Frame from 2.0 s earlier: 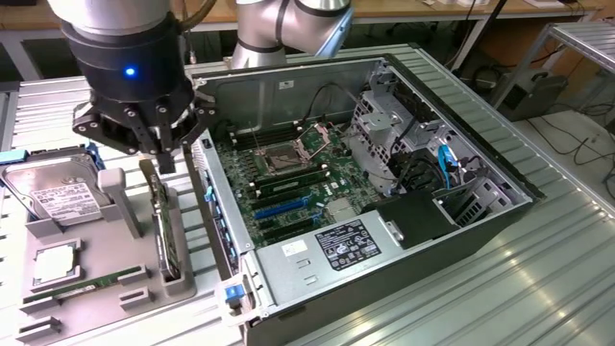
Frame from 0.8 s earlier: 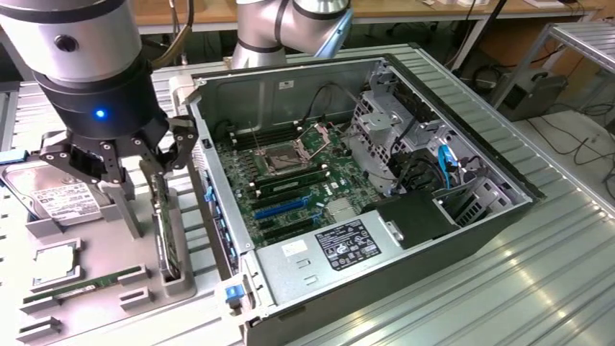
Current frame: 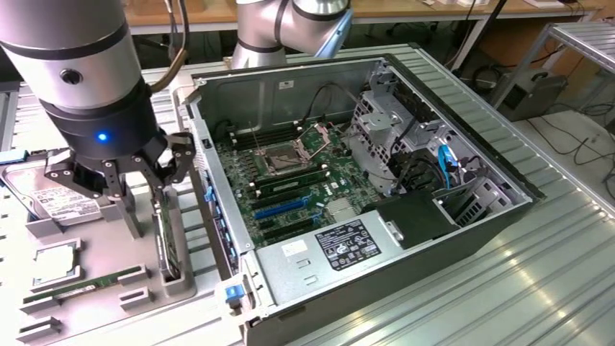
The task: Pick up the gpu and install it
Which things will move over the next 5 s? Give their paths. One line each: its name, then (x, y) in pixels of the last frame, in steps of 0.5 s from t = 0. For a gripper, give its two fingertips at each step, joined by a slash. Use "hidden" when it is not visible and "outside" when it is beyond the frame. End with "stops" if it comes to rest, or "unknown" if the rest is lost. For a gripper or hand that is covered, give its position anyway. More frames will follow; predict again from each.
black two-finger gripper: (126, 210)/(162, 203) (129, 216)/(164, 209) (132, 222)/(165, 214) (134, 225)/(166, 217) (136, 227)/(167, 220) (138, 229)/(168, 222) (139, 231)/(169, 224) (141, 234)/(170, 227) stops

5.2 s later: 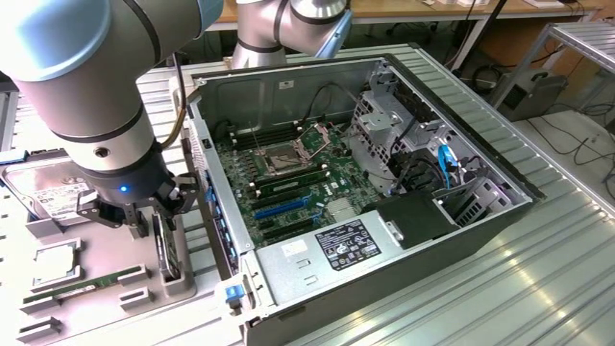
graphics card: (164, 229) (164, 229) (164, 229) (164, 229) (163, 230) (163, 230) (163, 230) (163, 228) (163, 226) (160, 220) (157, 212)
black two-finger gripper: (143, 236)/(171, 230) (143, 236)/(171, 230) (143, 236)/(171, 230) (149, 235)/(169, 230) (153, 235)/(167, 231) (153, 235)/(167, 231) (154, 235)/(168, 231) (153, 232)/(168, 229) (152, 230)/(167, 226) (149, 223)/(165, 219) (145, 213)/(161, 210)

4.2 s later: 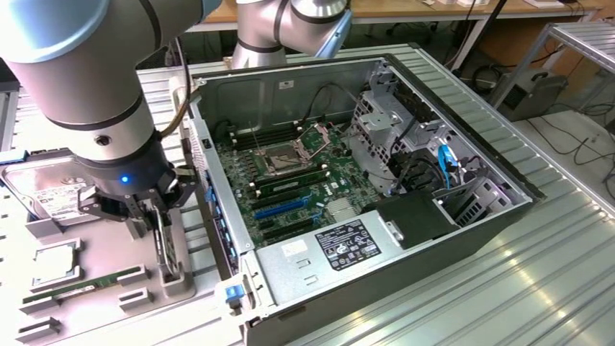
graphics card: (162, 225) (159, 217) (155, 209) (152, 201) (151, 189) (150, 177) (150, 165) (161, 148) (175, 131) (191, 120) (216, 115)
black two-finger gripper: (152, 229)/(167, 225) (148, 219)/(164, 215) (143, 210)/(160, 206) (139, 200)/(156, 196) (137, 187)/(155, 183) (136, 173)/(155, 168) (135, 159)/(154, 154) (146, 140)/(165, 136) (160, 122)/(180, 118) (177, 110)/(197, 106) (202, 105)/(221, 101)

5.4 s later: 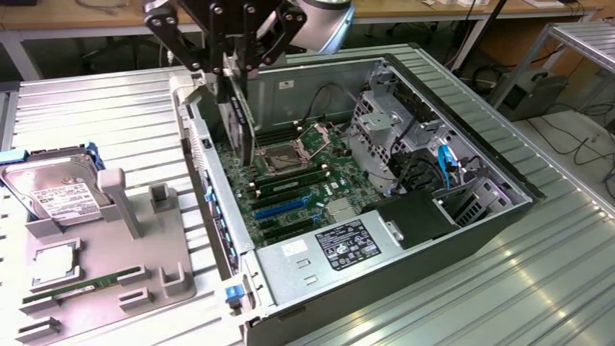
graphics card: (237, 111) (258, 113) (278, 115) (298, 117) (316, 119) (325, 122) (331, 124) stops
black two-finger gripper: (224, 102)/(242, 98) (245, 104)/(262, 100) (265, 106)/(281, 102) (286, 108)/(301, 103) (305, 110)/(318, 105) (316, 114)/(328, 108) (322, 117)/(334, 111) stops

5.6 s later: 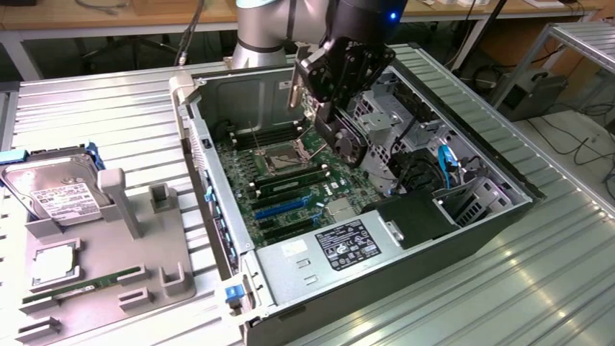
graphics card: (332, 127) (330, 128) (329, 129) (327, 130) (325, 131) (323, 132) (322, 133) (321, 135) (320, 137) stops
black two-finger gripper: (325, 121)/(335, 114) (325, 122)/(334, 115) (325, 124)/(334, 116) (325, 125)/(333, 117) (325, 126)/(332, 118) (326, 127)/(331, 119) (326, 128)/(331, 120) (327, 129)/(331, 121) (329, 131)/(330, 122) stops

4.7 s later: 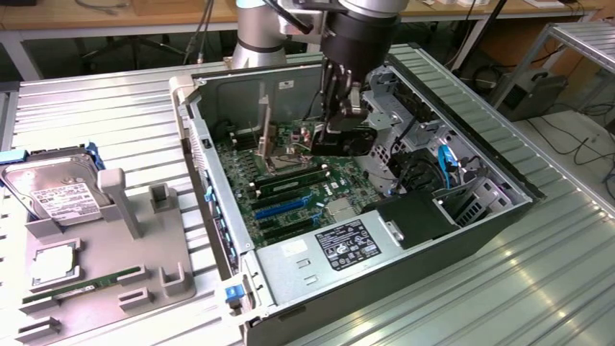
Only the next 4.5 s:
graphics card: (320, 139) (320, 141) (320, 143) (313, 149) (307, 156) (298, 169) (288, 182) (282, 190) stops
black two-finger gripper: (331, 134)/(330, 125) (332, 136)/(329, 127) (332, 137)/(328, 129) (325, 145)/(321, 136) (318, 152)/(315, 143) (307, 167)/(304, 158) (296, 181)/(293, 174) (289, 191)/(286, 183) stops

